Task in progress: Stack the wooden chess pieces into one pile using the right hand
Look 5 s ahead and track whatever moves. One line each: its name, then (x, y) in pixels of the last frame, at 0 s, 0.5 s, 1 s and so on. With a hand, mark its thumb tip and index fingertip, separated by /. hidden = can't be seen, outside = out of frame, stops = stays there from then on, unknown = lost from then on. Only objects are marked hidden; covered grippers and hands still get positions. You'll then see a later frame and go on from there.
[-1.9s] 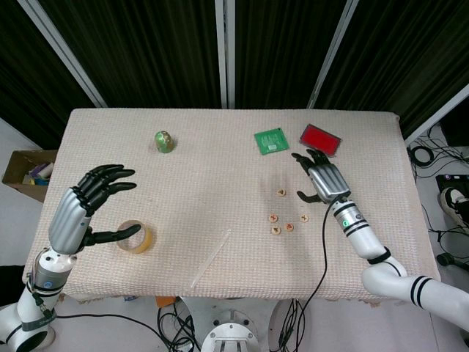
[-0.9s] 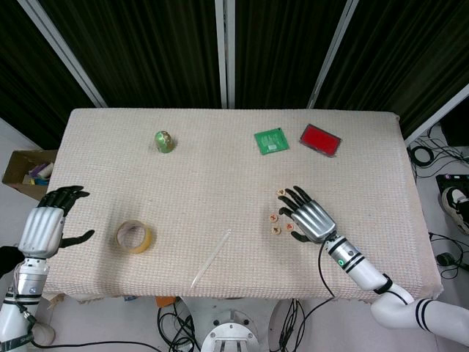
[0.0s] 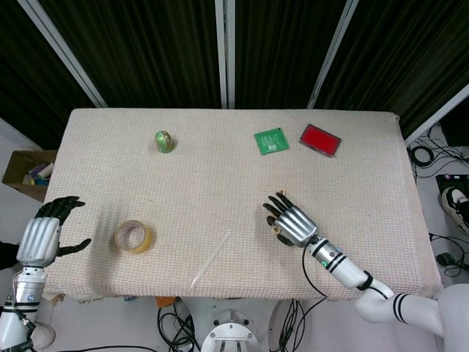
round wooden chess piece, dark character: (276, 230) (276, 228) (275, 220) stops
round wooden chess piece, dark character: (281, 193) (281, 193) hidden hidden hidden hidden (281, 193) (281, 193) (281, 193) (281, 190) (278, 209)
right robot hand: (278, 235)/(270, 223) (277, 233)/(271, 224) (275, 226)/(269, 217) (274, 222)/(269, 213) (275, 223)/(270, 213) (275, 223)/(268, 212) (293, 208)/(282, 191) (283, 201)/(274, 183) (282, 198)/(276, 186) (282, 196)/(277, 186) (281, 213)/(275, 204)

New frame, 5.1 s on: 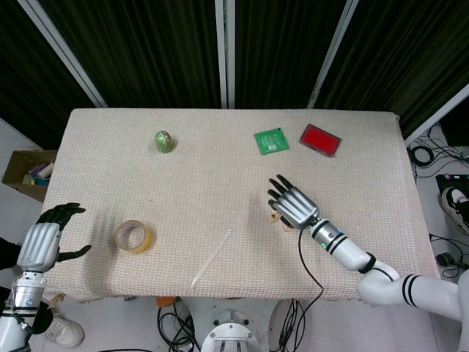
round wooden chess piece, red character: (289, 227) hidden hidden hidden hidden hidden (289, 227) (289, 227) (289, 226) (285, 223) (277, 216)
right robot hand: (281, 218)/(274, 209) (276, 222)/(269, 213) (276, 221)/(269, 213) (276, 222)/(269, 213) (275, 222)/(269, 213) (279, 222)/(271, 210) (298, 227)/(287, 206) (295, 235)/(288, 221) (290, 233)/(284, 222) (286, 229)/(281, 219) (279, 221)/(272, 212)

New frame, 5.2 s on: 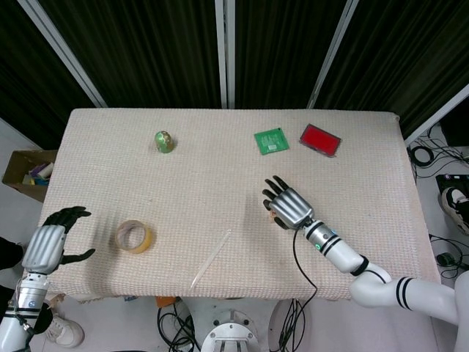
round wooden chess piece, dark character: hidden hidden hidden hidden hidden (304, 218) (304, 218) (301, 216) (288, 212) (273, 213) (273, 213)
right robot hand: (276, 219)/(269, 209) (274, 220)/(268, 211) (274, 221)/(268, 211) (276, 220)/(267, 208) (278, 218)/(267, 204) (307, 227)/(300, 210) (303, 224)/(298, 213) (301, 222)/(297, 212) (288, 218)/(282, 208) (275, 219)/(268, 210) (274, 219)/(268, 210)

